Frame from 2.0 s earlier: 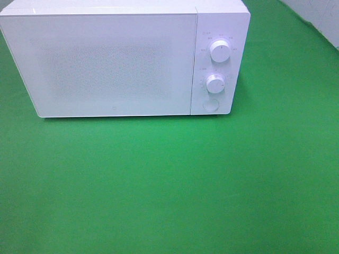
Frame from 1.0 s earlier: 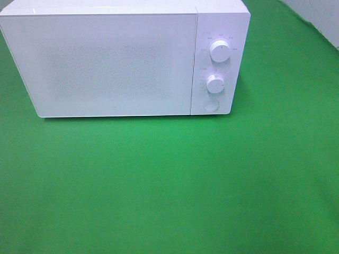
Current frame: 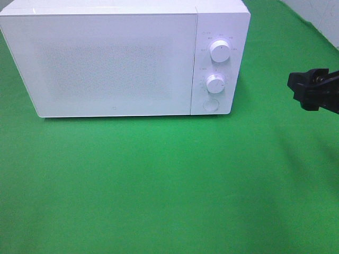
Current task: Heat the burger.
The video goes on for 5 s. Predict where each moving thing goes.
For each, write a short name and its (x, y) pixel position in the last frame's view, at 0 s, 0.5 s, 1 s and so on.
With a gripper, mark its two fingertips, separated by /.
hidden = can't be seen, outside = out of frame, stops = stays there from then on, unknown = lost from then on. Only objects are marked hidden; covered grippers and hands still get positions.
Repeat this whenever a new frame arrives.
black robot gripper: (290, 80)/(293, 79) (259, 93)/(263, 92) (231, 108)/(234, 107) (215, 115)/(218, 116) (219, 114)/(221, 117) (224, 118)/(225, 121) (224, 118)/(225, 122) (223, 114)/(223, 118) (222, 111)/(222, 114) (217, 108)/(217, 112) (210, 107)/(210, 111)

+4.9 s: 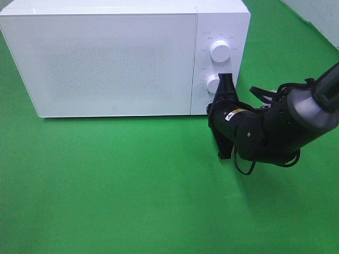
white microwave door: (108, 66) (108, 66) (108, 66) (108, 66) (106, 72) (89, 93) (58, 113) (46, 121) stops
black robot gripper: (210, 107)/(210, 111) (210, 106)/(210, 109) (210, 104)/(210, 107) (210, 102)/(210, 106) (209, 102)/(209, 106) (208, 103)/(208, 106) (208, 103)/(208, 106) (208, 103)/(208, 106) (207, 104)/(207, 108) (205, 106)/(206, 110) (201, 105)/(202, 109)

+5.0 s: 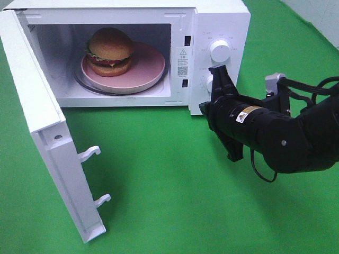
black robot gripper: (201, 105)/(202, 109) (190, 91)/(200, 111) (187, 86)/(199, 119) (194, 94)/(200, 133) (201, 103)/(200, 148) (206, 91)/(209, 149) (206, 72)/(208, 144) (202, 56)/(198, 141) (191, 47)/(185, 134) (171, 47)/(168, 122) (151, 47)/(150, 109)

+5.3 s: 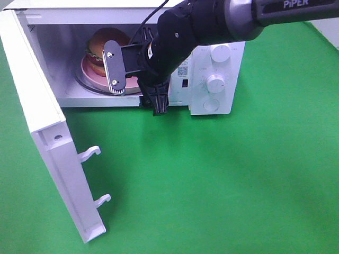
pink plate: (123, 67) (123, 67) (123, 67) (123, 67) (126, 66) (129, 66) (128, 66) (127, 68) (123, 71) (119, 74) (124, 86)
burger: (110, 52) (110, 52) (110, 52) (110, 52) (115, 50) (119, 49) (119, 50) (118, 51) (113, 53) (108, 54) (113, 64)
black robot gripper: (139, 48)/(140, 102) (138, 49)/(138, 100) (137, 50)/(136, 98) (137, 52)/(135, 95) (138, 63)/(137, 87) (139, 74)/(139, 80) (140, 75)/(140, 80) (141, 76)/(141, 82) (142, 80)/(142, 86) (147, 84)/(147, 90) (156, 95)/(158, 101)

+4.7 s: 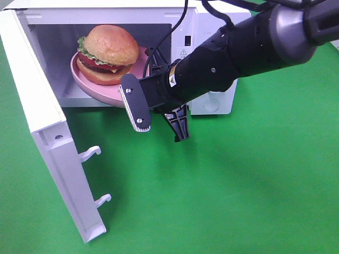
pink plate: (118, 77) (128, 92) (156, 112) (181, 113) (212, 115) (249, 113) (278, 111) (311, 105) (338, 115) hidden hidden
burger: (108, 55) (117, 70) (145, 88) (185, 88) (227, 90) (270, 90) (306, 94) (331, 93) hidden hidden hidden
black robot gripper: (149, 86)/(150, 92) (162, 101)/(163, 107) (191, 121)/(192, 126) (219, 126)/(220, 132) (252, 129)/(253, 136) (289, 127)/(289, 133) (316, 126)/(316, 132) (334, 120)/(333, 126) (338, 130)/(338, 136) (338, 166)/(338, 172) (338, 182)/(338, 188)

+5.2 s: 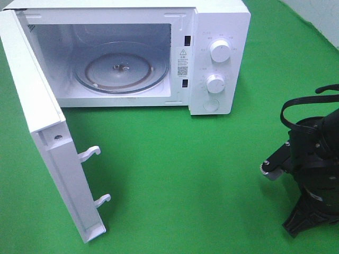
black robot gripper: (338, 183)/(338, 189) (338, 167)/(334, 198) (338, 151)/(318, 188) (338, 138)/(334, 172) outside outside outside outside outside outside outside

